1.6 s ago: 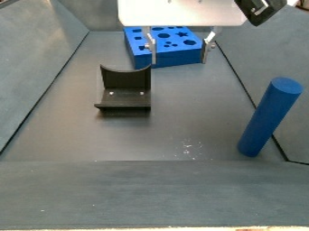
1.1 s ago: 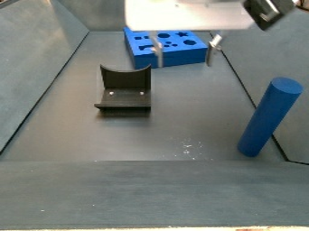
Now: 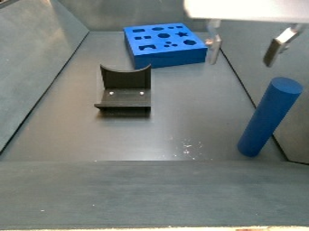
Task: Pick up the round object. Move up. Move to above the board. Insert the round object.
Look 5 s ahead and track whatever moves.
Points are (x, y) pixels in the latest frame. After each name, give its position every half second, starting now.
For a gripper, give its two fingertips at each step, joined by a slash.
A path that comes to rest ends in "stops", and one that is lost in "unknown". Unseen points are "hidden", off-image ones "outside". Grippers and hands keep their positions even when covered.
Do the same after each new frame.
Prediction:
gripper: (214, 60)/(262, 63) (227, 70)/(278, 72) (240, 80)/(293, 81) (260, 84)/outside (267, 92)/outside (263, 117)/(286, 118) (261, 117)/(284, 118) (265, 118)/(287, 119) stops

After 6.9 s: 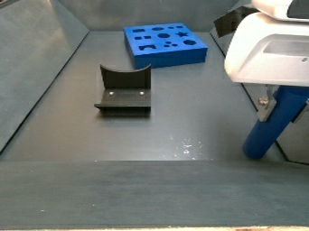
blue cylinder peg: (276, 120) (277, 118) (281, 109) (287, 99) (297, 82) (306, 60) (307, 27) (307, 0) hidden hidden hidden
gripper: (266, 118)/(288, 119) (267, 115)/(290, 116) (271, 107)/(295, 107) (277, 95)/(302, 95) (289, 74)/outside (307, 42)/outside outside outside outside stops

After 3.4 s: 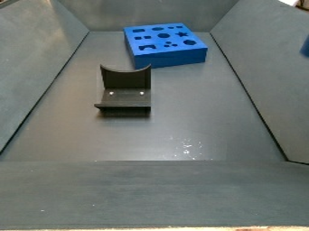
blue cylinder peg: (307, 0) hidden hidden hidden hidden (253, 0) hidden hidden hidden hidden (168, 1)

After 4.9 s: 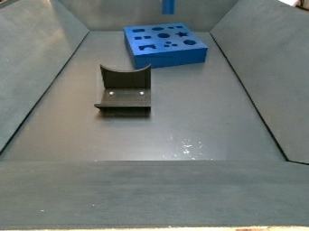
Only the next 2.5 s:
blue cylinder peg: (169, 0) (166, 4) (164, 7) (163, 12) (164, 19) (162, 24)
gripper: outside outside outside (157, 5)/(169, 5) (158, 10)/(169, 11) (158, 20)/(169, 21)

